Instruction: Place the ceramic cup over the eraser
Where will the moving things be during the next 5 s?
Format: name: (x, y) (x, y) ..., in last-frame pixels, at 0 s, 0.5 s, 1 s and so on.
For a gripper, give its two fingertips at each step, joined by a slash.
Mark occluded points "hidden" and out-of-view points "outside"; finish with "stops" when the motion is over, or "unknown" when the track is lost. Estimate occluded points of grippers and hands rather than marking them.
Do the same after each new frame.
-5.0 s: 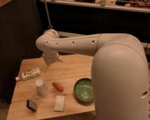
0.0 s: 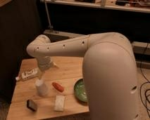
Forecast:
robot's right gripper: (40, 77)/(56, 68) (40, 78)/(55, 69) (39, 79)/(55, 69) (38, 80)/(54, 70) (36, 82)/(52, 72) (35, 83)/(50, 73) (35, 85)/(50, 74) (35, 86)/(50, 75) (35, 87)/(50, 76) (35, 88)/(50, 77) (36, 89)/(50, 77)

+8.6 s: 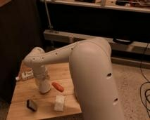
white ceramic cup: (43, 85) (41, 83) (40, 82) (39, 82) (39, 82) (39, 82) (38, 82) (29, 87) (23, 93) (23, 95) (25, 97)
robot's right gripper: (43, 81)/(43, 81) (41, 77)/(42, 76) (37, 80)/(43, 75) (34, 82)/(44, 73) (36, 80)/(39, 77) (40, 79)/(43, 76) (37, 78)/(40, 76) (29, 82)/(32, 79) (17, 92)/(20, 88) (23, 92)/(26, 88) (24, 92)/(26, 88)

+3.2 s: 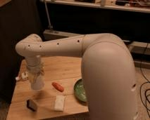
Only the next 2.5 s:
white ceramic cup: (37, 82) (23, 91) (23, 94) (24, 96) (25, 97) (26, 98)
robot's right gripper: (36, 78)/(39, 76) (22, 87)/(25, 84) (19, 92)/(22, 88) (24, 92)/(27, 88) (24, 93)/(27, 89) (25, 95)/(27, 91)

